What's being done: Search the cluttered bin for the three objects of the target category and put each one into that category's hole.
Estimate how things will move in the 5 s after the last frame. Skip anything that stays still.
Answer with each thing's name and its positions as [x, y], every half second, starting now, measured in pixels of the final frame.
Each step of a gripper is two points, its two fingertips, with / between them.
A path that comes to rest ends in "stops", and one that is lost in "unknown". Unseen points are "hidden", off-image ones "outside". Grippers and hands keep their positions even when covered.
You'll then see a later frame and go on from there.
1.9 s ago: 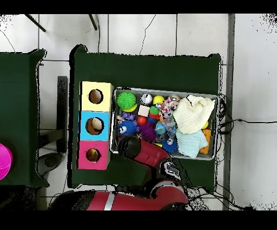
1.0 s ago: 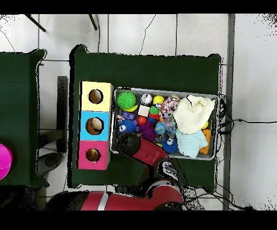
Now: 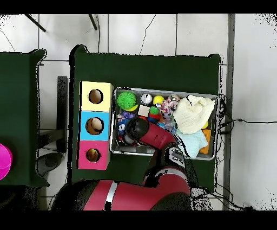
blue spiky ball with eyes: [126, 127] [126, 124] [125, 120] [125, 122] [126, 125] stops
gripper: [135, 138]/[135, 138] [135, 135]/[135, 135] [135, 132]/[135, 132] [132, 128]/[132, 128] [129, 112]/[129, 112] [125, 103]/[125, 103] [126, 105]/[126, 105] [136, 108]/[136, 108] [152, 113]/[152, 113] [163, 121]/[163, 121] [163, 128]/[163, 128]

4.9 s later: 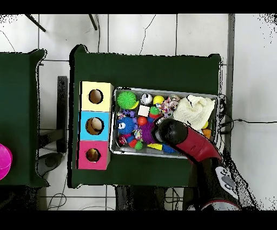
pink plastic bowl: [0, 162] [0, 162] [0, 162] [0, 160] [0, 159] [3, 165] stops
gripper: [164, 126]/[164, 126] [164, 128]/[164, 128] [170, 132]/[170, 132] [173, 137]/[175, 139] [171, 136]/[176, 142] [173, 136]/[179, 142] [188, 135]/[194, 142] [189, 135]/[195, 142] [193, 142]/[199, 149] [196, 144]/[201, 151] [194, 135]/[199, 142]

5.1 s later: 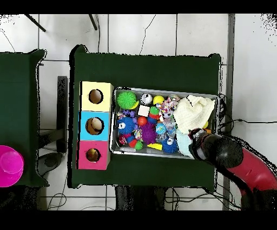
gripper: [194, 132]/[199, 139] [190, 124]/[196, 131] [186, 109]/[192, 116] [188, 99]/[194, 106] [189, 95]/[196, 101] [182, 97]/[188, 102] [178, 101]/[184, 106] [179, 100]/[185, 106] [182, 100]/[188, 105] [193, 105]/[200, 110] [199, 109]/[206, 114]

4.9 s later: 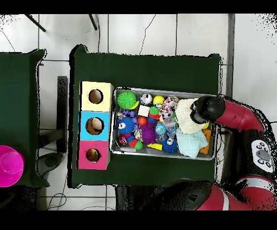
cream cloth: [194, 115] [195, 114] [195, 113] [196, 113] [196, 114] [198, 115] [201, 121] [204, 129] [205, 132] [205, 137] [204, 143]
gripper: [198, 109]/[205, 114] [202, 105]/[208, 110] [202, 103]/[208, 108] [206, 106]/[206, 106] [207, 107]/[207, 107] [211, 115]/[211, 115] [216, 127]/[216, 127] [219, 136]/[219, 136] [217, 138]/[217, 138] [214, 142]/[214, 142] [213, 151]/[213, 151]

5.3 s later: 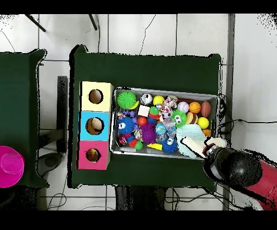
cream cloth: [203, 146] [202, 147] [190, 147] [171, 150] [161, 149] [159, 150] [157, 149] stops
pink plastic bowl: [5, 167] [5, 167] [5, 167] [5, 167] [4, 167] [3, 166] [4, 165] [5, 164] [3, 155] [0, 144] [0, 143]
gripper: [212, 154]/[212, 154] [211, 154]/[211, 154] [198, 154]/[198, 154] [180, 153]/[180, 153] [170, 152]/[170, 152] [168, 153]/[168, 153] [162, 152]/[170, 157] [164, 153]/[172, 158] [178, 157]/[185, 163] [189, 161]/[195, 167] [187, 158]/[193, 164]

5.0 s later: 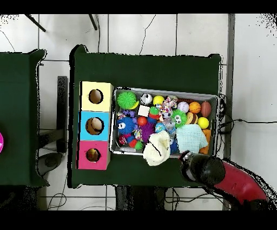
pink plastic bowl: [0, 143] [0, 145] [0, 148] [0, 149] hidden hidden hidden hidden hidden hidden hidden
gripper: [187, 158]/[193, 164] [181, 152]/[188, 158] [184, 152]/[190, 158] [194, 156]/[200, 163] [196, 155]/[202, 162] [199, 154]/[204, 160] [211, 160]/[217, 167] [211, 153]/[217, 160] [208, 141]/[214, 148] [209, 131]/[215, 137] [210, 121]/[217, 128]

